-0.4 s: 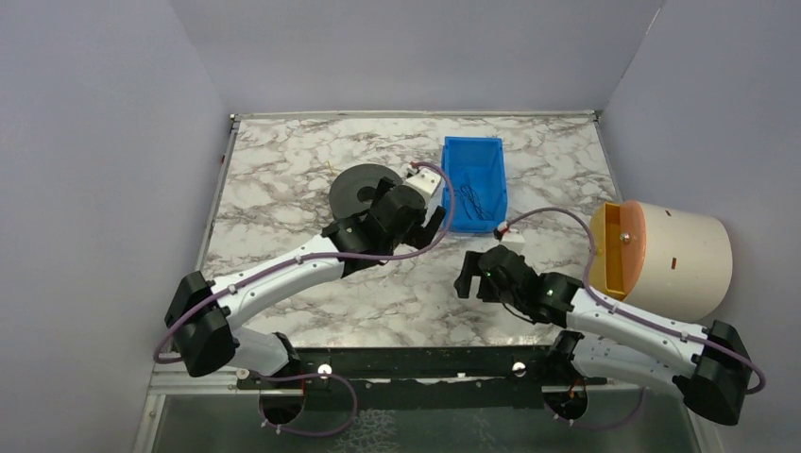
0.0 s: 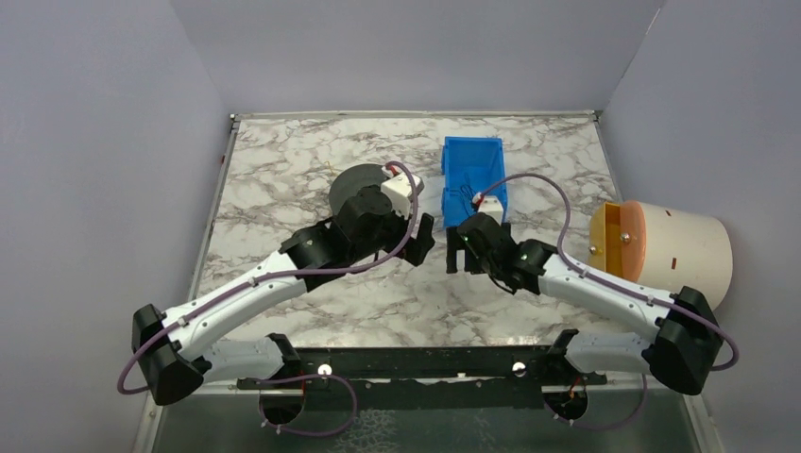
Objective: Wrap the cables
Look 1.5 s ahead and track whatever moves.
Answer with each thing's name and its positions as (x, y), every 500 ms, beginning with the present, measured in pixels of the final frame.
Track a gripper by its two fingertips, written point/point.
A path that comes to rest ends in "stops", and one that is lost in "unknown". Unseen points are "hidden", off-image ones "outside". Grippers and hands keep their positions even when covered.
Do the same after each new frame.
robot's left gripper: (398, 220)/(432, 240) (361, 204)/(395, 212) (330, 208)/(367, 213) (314, 205)/(350, 219)
robot's right gripper: (450, 258)/(486, 255) (474, 202)/(510, 204) (479, 198)/(512, 195) (503, 220)/(535, 213)

